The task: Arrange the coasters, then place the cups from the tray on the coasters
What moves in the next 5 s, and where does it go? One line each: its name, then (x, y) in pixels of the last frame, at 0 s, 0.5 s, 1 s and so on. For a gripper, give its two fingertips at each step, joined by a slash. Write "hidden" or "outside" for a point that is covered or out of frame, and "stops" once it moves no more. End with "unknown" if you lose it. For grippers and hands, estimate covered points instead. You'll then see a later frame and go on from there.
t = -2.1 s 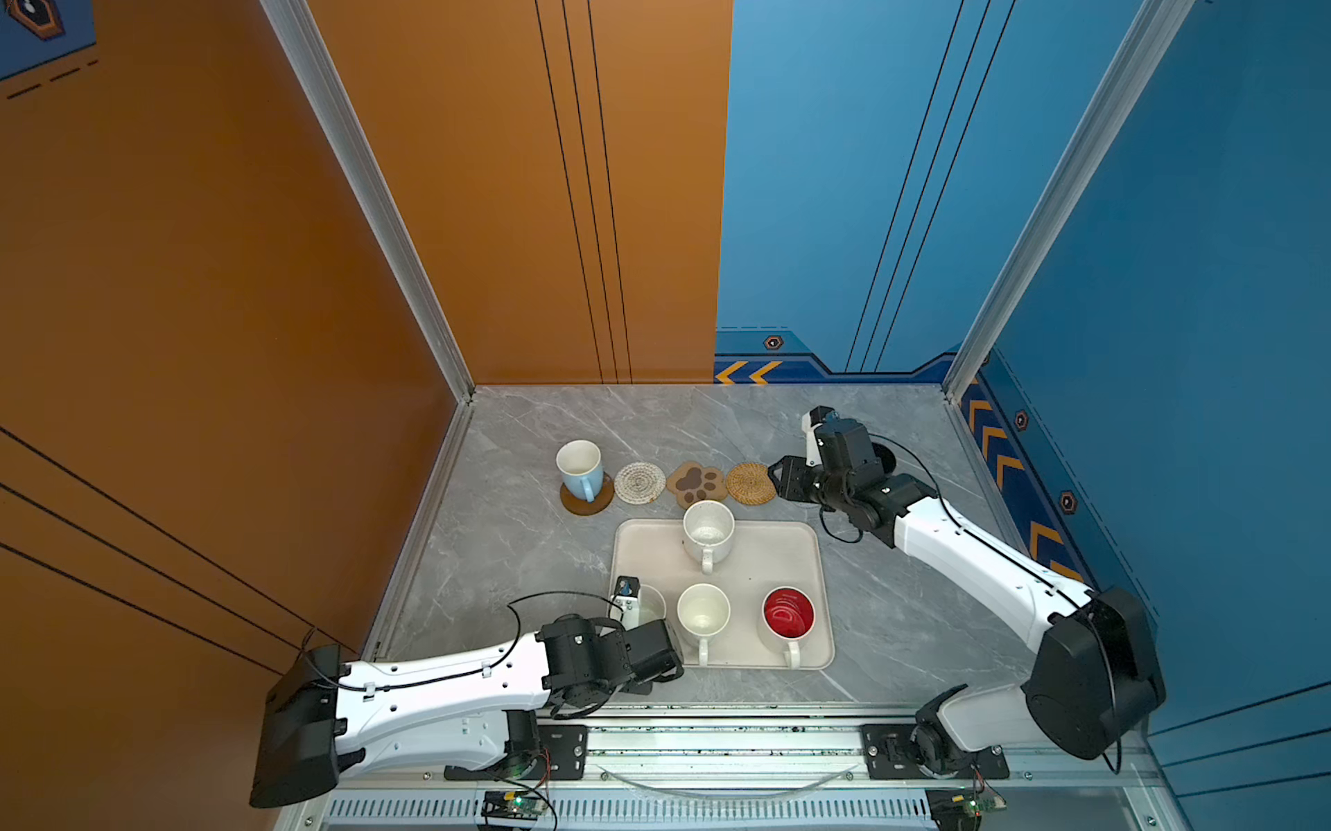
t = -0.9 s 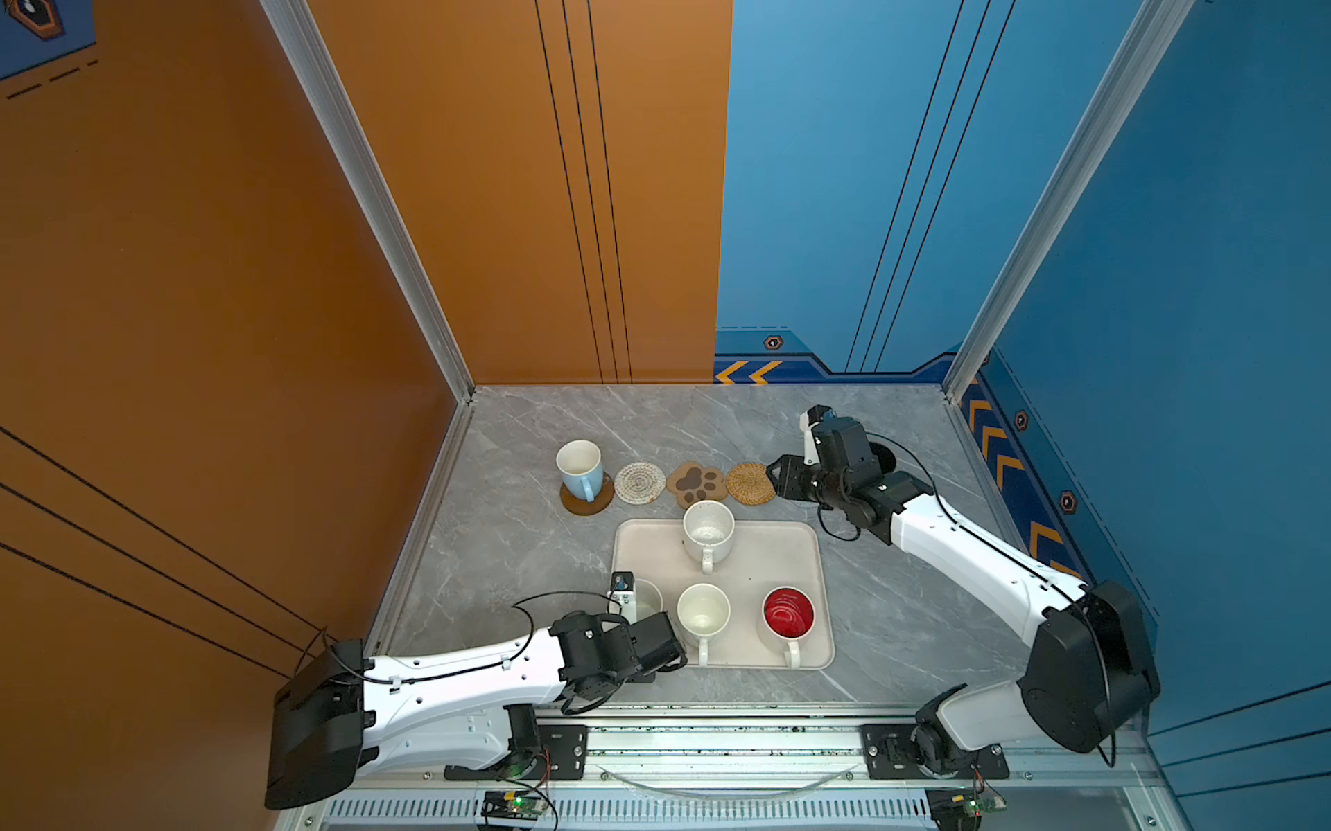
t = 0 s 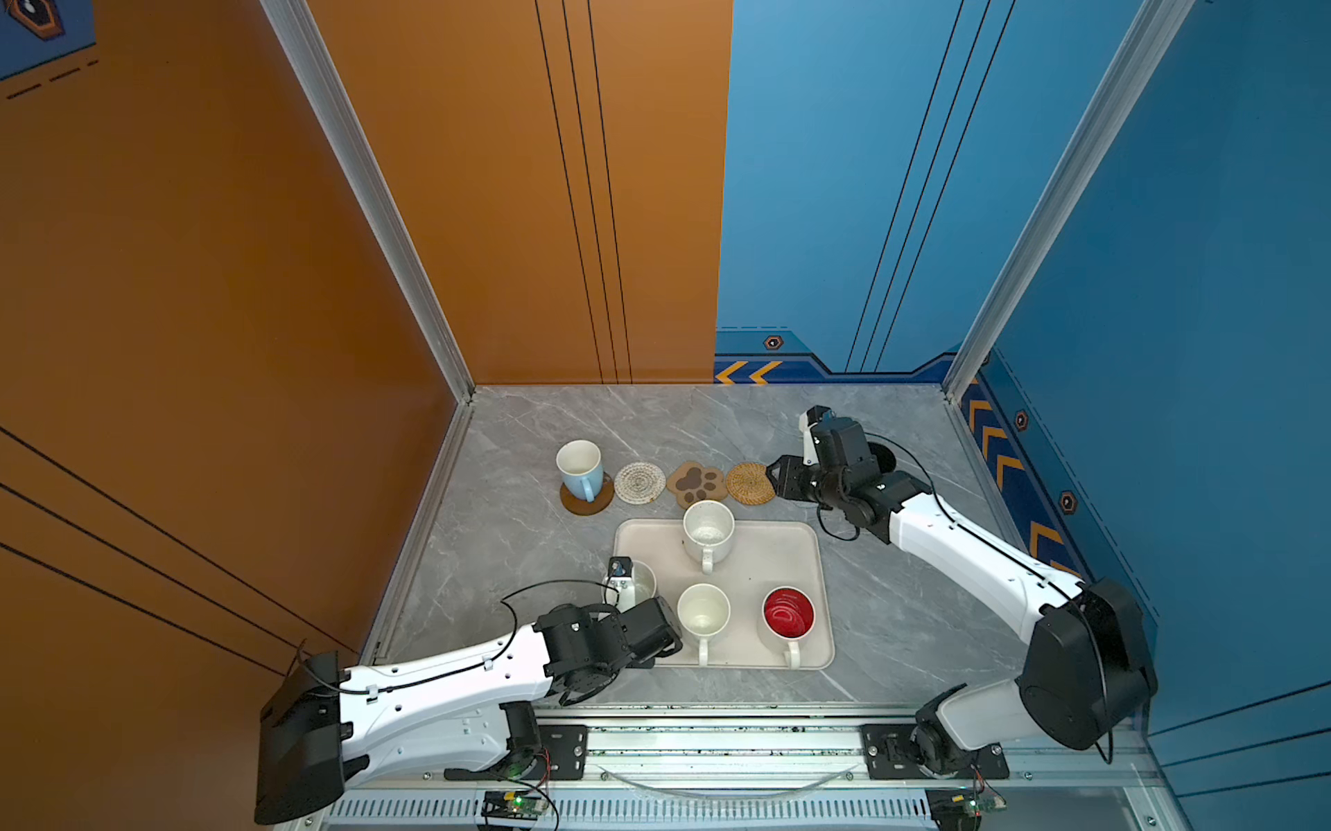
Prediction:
lavender mug: (632, 588) (622, 557) (630, 521) hidden hidden hidden hidden hidden hidden (636, 467) (636, 467)
robot's left gripper: (628, 629)/(637, 629) (616, 595)/(625, 595) (627, 558)/(635, 558) (635, 510)/(643, 510) (637, 492)/(644, 491) (637, 489)/(644, 488) (634, 488)/(641, 487) (634, 490)/(642, 490) (632, 487)/(649, 485) (640, 475)/(664, 474) (676, 474)/(703, 477)
robot's right gripper: (770, 471)/(791, 474) (771, 471)/(793, 474) (776, 470)/(797, 474) (781, 466)/(802, 471) (787, 466)/(807, 470) (790, 467)/(811, 472) (792, 468)/(812, 473) (793, 468)/(813, 473) (794, 467)/(814, 472) (789, 470)/(813, 476) (802, 510)/(831, 508)

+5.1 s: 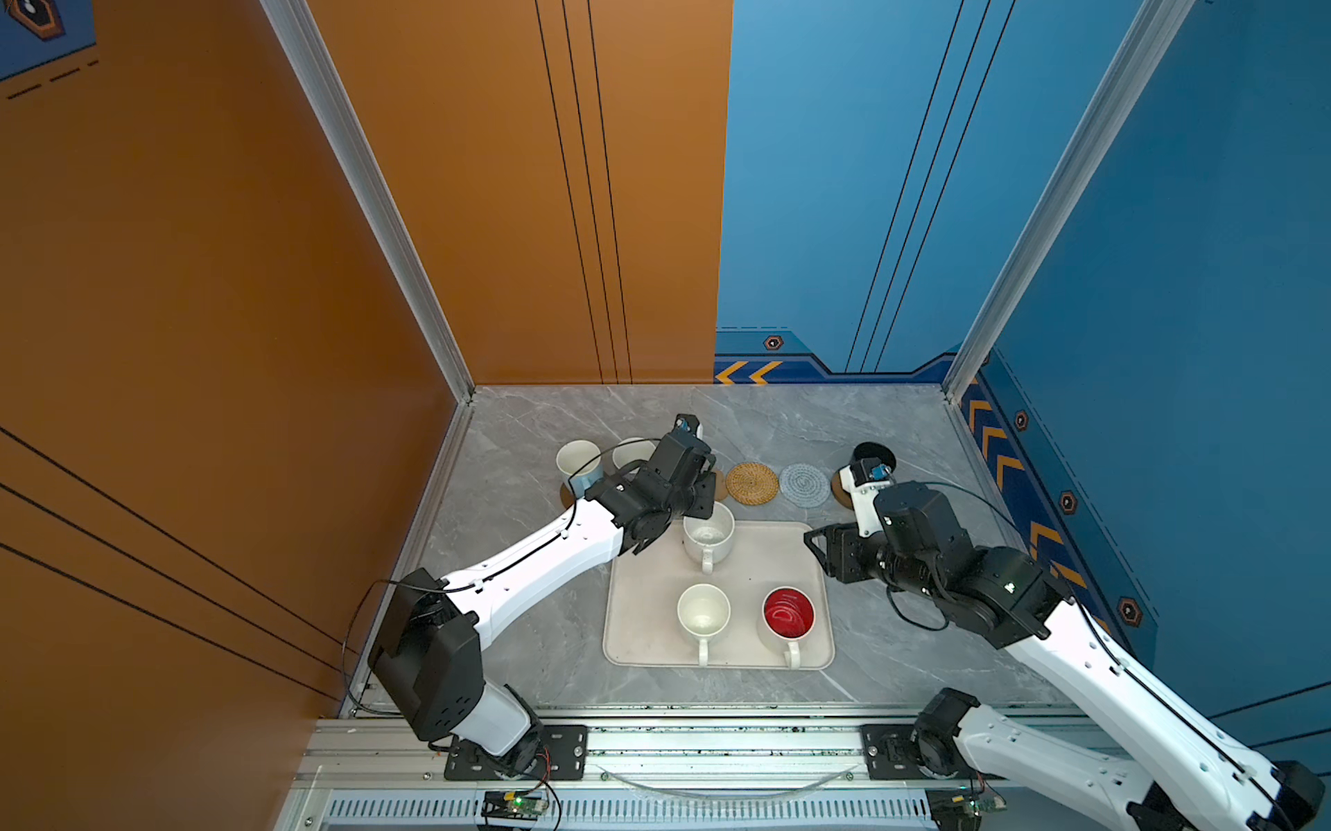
white mug with red interior: (788, 619) (788, 619) (788, 619) (788, 619) hidden hidden hidden (807, 542) (811, 501) (811, 485) (809, 475)
robot's left gripper: (686, 481)/(714, 485) (718, 478)/(750, 489) (713, 482)/(745, 493) (710, 482)/(743, 493) (708, 481)/(741, 492) (706, 482)/(739, 494) (703, 482)/(736, 493) (696, 488)/(729, 499) stops
robot's right gripper: (808, 538)/(837, 533) (793, 641)/(822, 631) (794, 658)/(820, 652) (783, 655)/(804, 651) (785, 654)/(800, 651) (790, 649)/(796, 648) (800, 636)/(806, 635) (806, 582)/(812, 581) (812, 536)/(818, 535) (811, 516)/(817, 516) (805, 501)/(811, 501)

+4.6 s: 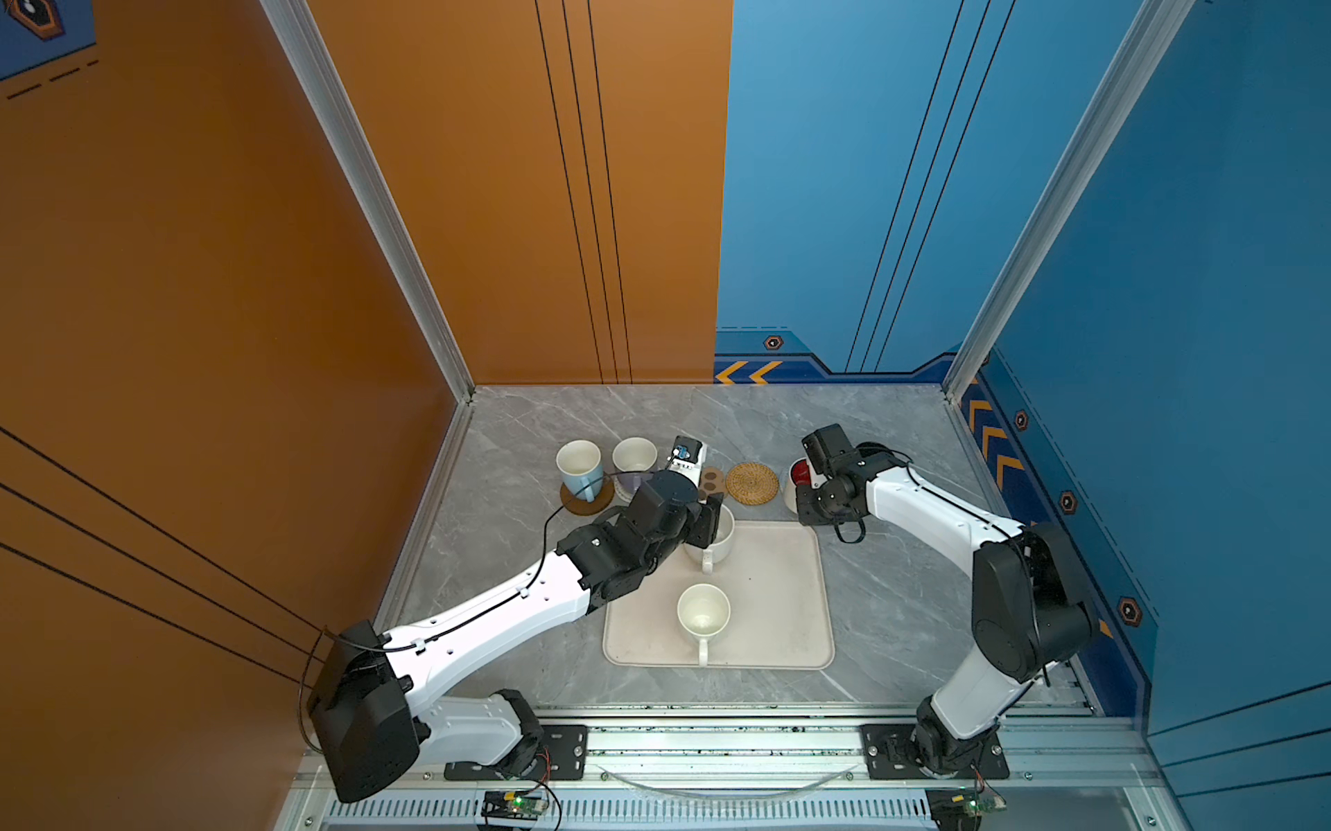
robot's left gripper: (687, 486)/(721, 496) (687, 486)/(721, 496) (690, 480)/(725, 490) (691, 481)/(725, 491) (691, 481)/(725, 491) (691, 481)/(725, 491) (688, 485)/(723, 496) (687, 527)/(721, 545) (687, 601)/(722, 621) (685, 635)/(721, 650) (686, 645)/(719, 656)
robot's right gripper: (810, 513)/(815, 513) (805, 501)/(810, 501) (807, 495)/(812, 495) (808, 497)/(814, 497) (809, 496)/(814, 496) (802, 493)/(817, 494) (798, 492)/(823, 493) (799, 466)/(833, 468) (788, 463)/(822, 466) stops

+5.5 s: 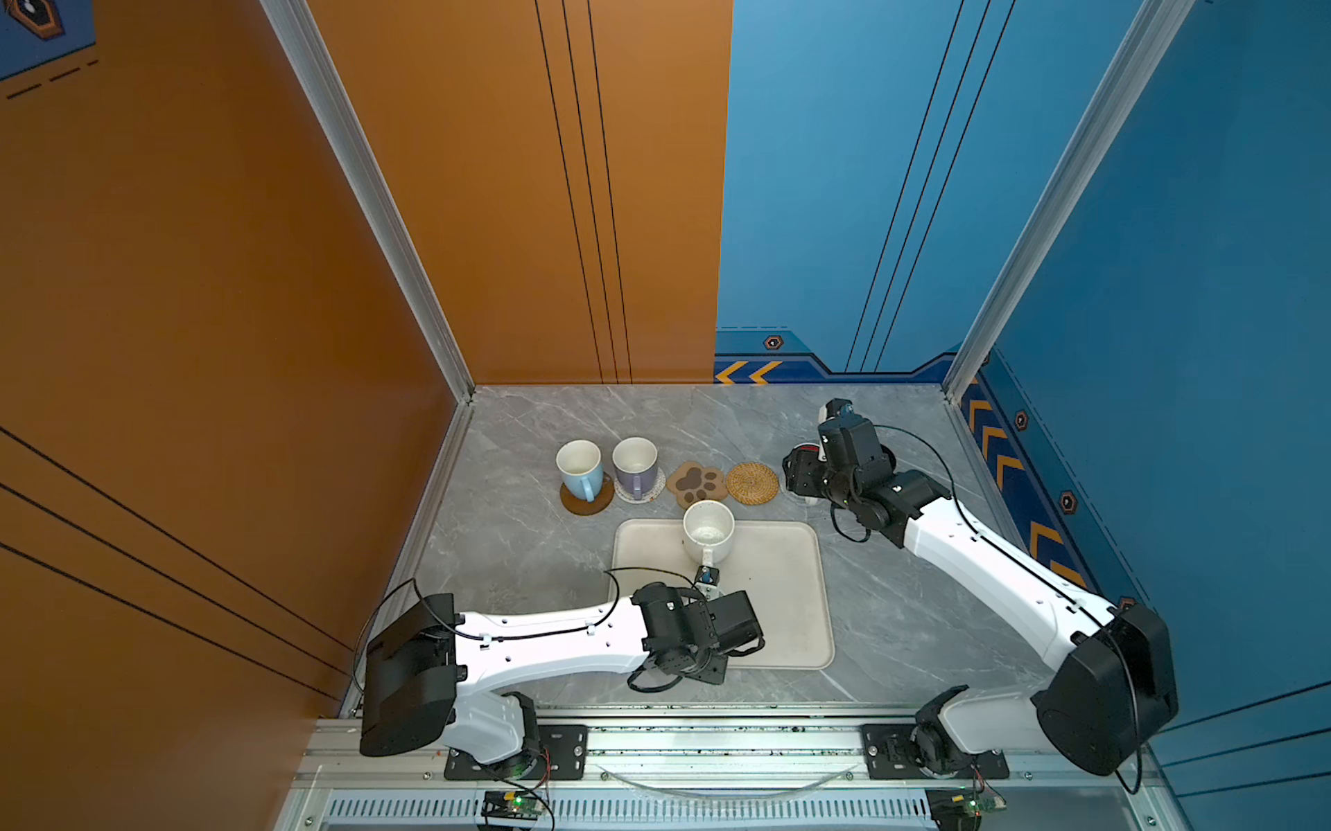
cream mug: (703, 617) (703, 617) (703, 617) (703, 617) (699, 611) (687, 564) (676, 517) hidden hidden hidden hidden
robot's left gripper: (689, 654)/(714, 661) (690, 653)/(711, 657) (691, 650)/(711, 654) (695, 649)/(710, 651) (697, 647)/(705, 648) (675, 616)/(683, 617) (667, 516)/(675, 517) (676, 467)/(683, 469) (689, 465)/(696, 467) (691, 474)/(698, 475) (692, 478)/(699, 479)

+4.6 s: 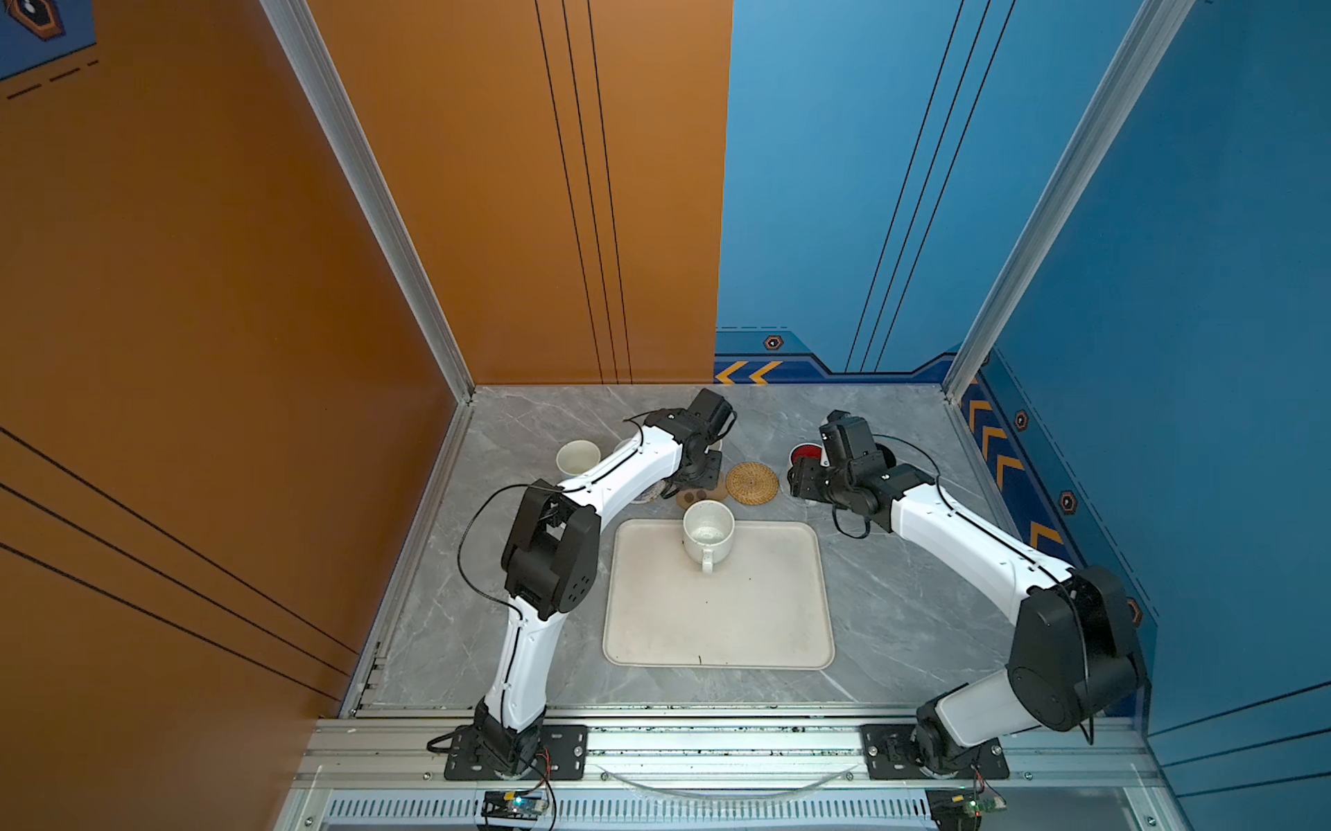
robot's right gripper: (792, 475)/(823, 481) (792, 475)/(823, 481) (792, 475)/(823, 481) (793, 475)/(825, 481) (793, 475)/(825, 481) (793, 475)/(825, 481) (793, 475)/(825, 481) (793, 475)/(824, 481) (793, 475)/(824, 480) (782, 471)/(814, 476) (744, 471)/(778, 469)

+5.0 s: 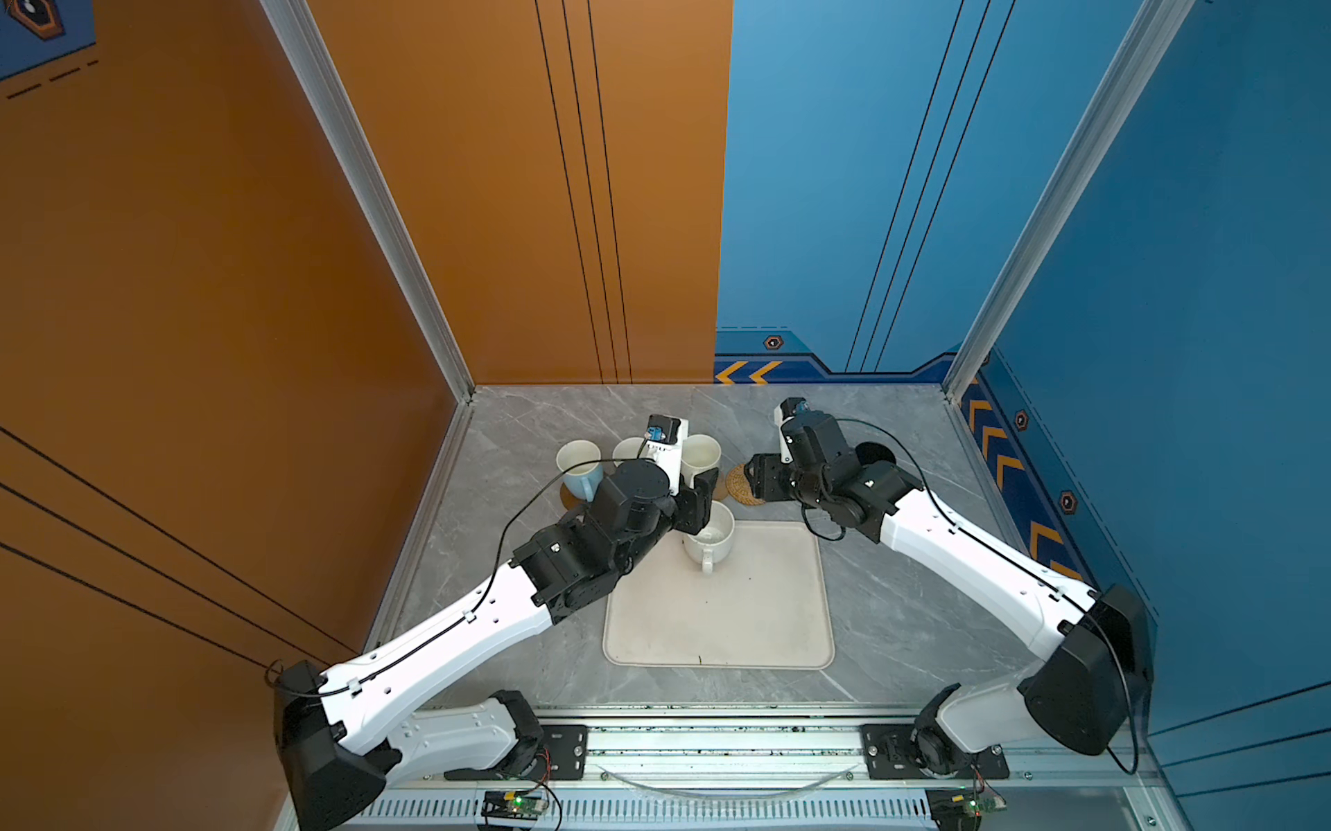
robot's left gripper: (681, 463)/(718, 473) (657, 483)/(709, 500) (649, 486)/(703, 505) (629, 496)/(685, 514) (609, 491)/(666, 504) (601, 489)/(660, 501) (593, 490)/(652, 499) stops
robot's right gripper: (749, 470)/(781, 469) (703, 519)/(736, 509) (692, 537)/(728, 528) (686, 550)/(722, 543) (690, 577)/(724, 569) (696, 571)/(728, 565) (698, 572)/(724, 567) (704, 567)/(721, 564) (711, 563)/(717, 562) (725, 570)/(731, 568) (740, 571)/(746, 569)

